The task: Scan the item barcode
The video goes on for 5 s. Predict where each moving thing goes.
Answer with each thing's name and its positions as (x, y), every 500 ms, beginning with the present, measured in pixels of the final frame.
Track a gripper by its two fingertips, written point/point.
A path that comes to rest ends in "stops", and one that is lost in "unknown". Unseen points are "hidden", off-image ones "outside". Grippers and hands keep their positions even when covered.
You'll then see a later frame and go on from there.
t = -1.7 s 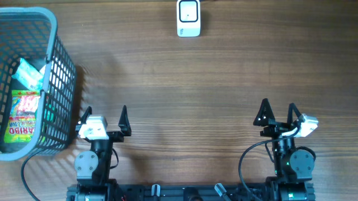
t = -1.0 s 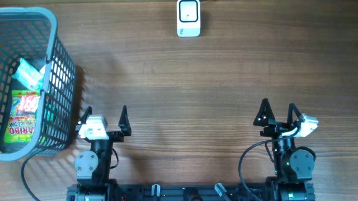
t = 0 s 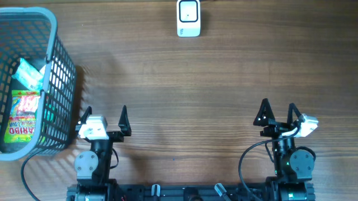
robot's left gripper: (93, 107)/(123, 107) (105, 106)/(134, 112) (104, 102)/(134, 107) (107, 91)/(136, 97) (106, 83)/(136, 91) (60, 52)/(98, 44) (15, 59)/(56, 39) outside/(9, 64) (36, 116)/(47, 88) (45, 123)/(55, 97) (49, 126)/(59, 102)

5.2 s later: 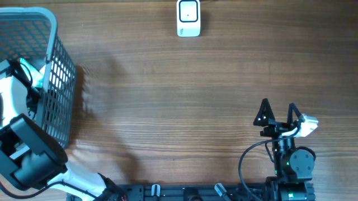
green-lidded jar: hidden hidden (92, 43) (145, 59) (145, 61) (158, 80) (164, 91) stops
robot's left gripper: (52, 121)/(58, 108) outside (96, 50)/(111, 37) (140, 59)/(156, 52) (135, 58)/(150, 51) (152, 91)/(166, 86) (155, 98)/(176, 91) (151, 105)/(175, 97) (126, 77)/(156, 64) outside/(26, 31) (5, 108)/(16, 77)

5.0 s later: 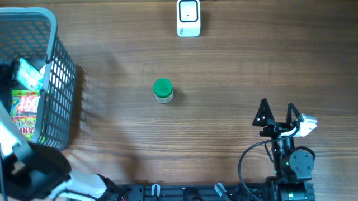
small red tissue pack: (29, 104) (29, 104) (37, 92) (82, 33) hidden (199, 91) (196, 97) (194, 102) stops
Haribo candy bag: (23, 116) (23, 116) (23, 116) hidden (23, 116) (23, 116) (23, 116) (23, 116) (23, 116) (23, 116) (58, 86)
robot's left gripper: (5, 108)/(16, 77) (34, 116)/(44, 94) (38, 108)/(40, 102) (56, 42)/(60, 33) (201, 71)/(210, 69) (201, 87)/(210, 86) (188, 102)/(214, 102) (134, 35)/(170, 24) (5, 90)/(18, 56) (28, 130)/(31, 104) (42, 122)/(42, 121)

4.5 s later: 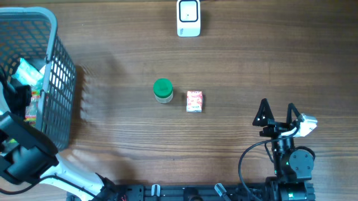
Haribo candy bag: (23, 116) (58, 86) (94, 56) (155, 45) (216, 91) (223, 101) stops
teal wipes packet: (29, 76) (29, 76) (29, 76) (29, 76) (29, 76) (29, 76) hidden hidden hidden (27, 74) (19, 67)
robot's left gripper: (28, 130)/(31, 104) (42, 122)/(42, 121) outside (160, 52)/(161, 52) (223, 98)/(224, 98) (210, 96)/(236, 98) (140, 36)/(176, 30) outside/(27, 7) (17, 61)/(41, 34) (22, 79)/(38, 52) (21, 91)/(32, 66)

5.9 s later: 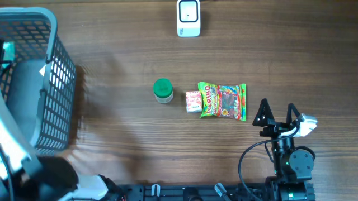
teal wipes packet: (3, 52) (80, 36) (171, 68) (184, 87) (180, 98) stops
flat white box: (53, 75) (53, 75) (53, 75) (53, 75) (53, 75) hidden (53, 75) (53, 75) (53, 75) (43, 69) (32, 62)
robot's left gripper: outside (93, 37)/(93, 37) (165, 69)/(166, 69) (187, 87)/(187, 87) (167, 96)/(195, 92) (76, 35)/(110, 14) outside (6, 71)/(19, 41) (42, 85)/(59, 66) (50, 84)/(69, 68) (45, 82)/(60, 70)

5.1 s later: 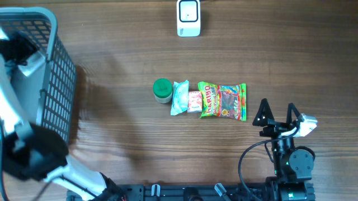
flat white box: (30, 60) (103, 60) (135, 102) (139, 104) stops
robot's left gripper: (25, 66)/(41, 52) (101, 67)/(122, 60) (127, 108)/(143, 101) (123, 103)/(147, 91) outside outside outside/(40, 5) outside/(29, 31) outside/(34, 106) outside/(43, 115) outside/(34, 125)
robot's right gripper: (264, 99)/(289, 103) (264, 99)/(289, 103) (264, 99)/(289, 103) (264, 99)/(289, 103) (264, 99)/(289, 103) (264, 99)/(289, 103) (264, 99)/(289, 103) (250, 104)/(268, 105) (252, 85)/(276, 96) (212, 78)/(235, 90) (176, 92)/(196, 91)

